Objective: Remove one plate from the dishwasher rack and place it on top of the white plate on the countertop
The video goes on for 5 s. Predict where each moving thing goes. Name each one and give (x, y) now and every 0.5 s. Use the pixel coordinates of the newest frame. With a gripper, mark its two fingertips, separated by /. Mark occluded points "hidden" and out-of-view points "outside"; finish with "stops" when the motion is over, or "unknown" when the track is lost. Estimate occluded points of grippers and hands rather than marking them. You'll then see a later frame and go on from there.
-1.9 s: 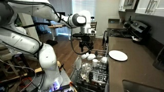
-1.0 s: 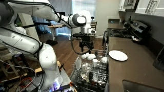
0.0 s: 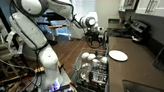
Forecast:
gripper: (100, 46)/(92, 46) (100, 46)/(93, 45) (96, 46)/(89, 45) (95, 46)/(89, 45) (93, 48)/(87, 47) (89, 50)/(83, 48) (87, 54)/(83, 52) (87, 56)/(82, 53) (87, 57)/(82, 54) (86, 59)/(81, 56) (86, 59)/(81, 57)

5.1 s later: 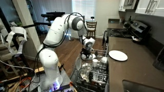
gripper: (85, 59)/(81, 56) (84, 60)/(80, 57) (84, 60)/(80, 57) (84, 61)/(80, 57) (84, 61)/(80, 58) (84, 61)/(80, 58) (83, 61)/(79, 58) stops

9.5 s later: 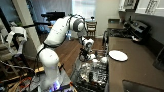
gripper: (84, 61)/(80, 58) (83, 61)/(80, 58) (83, 61)/(79, 58) (80, 61)/(79, 60) (80, 60)/(79, 59) (80, 60)/(79, 59) (80, 59)/(79, 59) (80, 59)/(79, 59) (80, 57)/(80, 57) stops

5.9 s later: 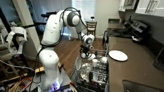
gripper: (85, 58)/(80, 55) (86, 59)/(81, 56) (86, 59)/(81, 56) (85, 59)/(81, 56) (84, 59)/(80, 56) (84, 60)/(80, 57) (84, 61)/(80, 58) (84, 61)/(80, 58) (83, 61)/(80, 59) (81, 60)/(80, 60) (81, 60)/(80, 60)

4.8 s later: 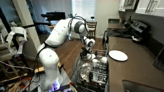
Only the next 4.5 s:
gripper: (81, 60)/(80, 60) (81, 60)/(80, 60) (82, 61)/(79, 59) (81, 60)/(80, 60) (82, 60)/(79, 59) (81, 60)/(80, 59) (81, 60)/(80, 59) (81, 59)/(81, 58) (81, 58)/(81, 57) (81, 57)/(80, 57)

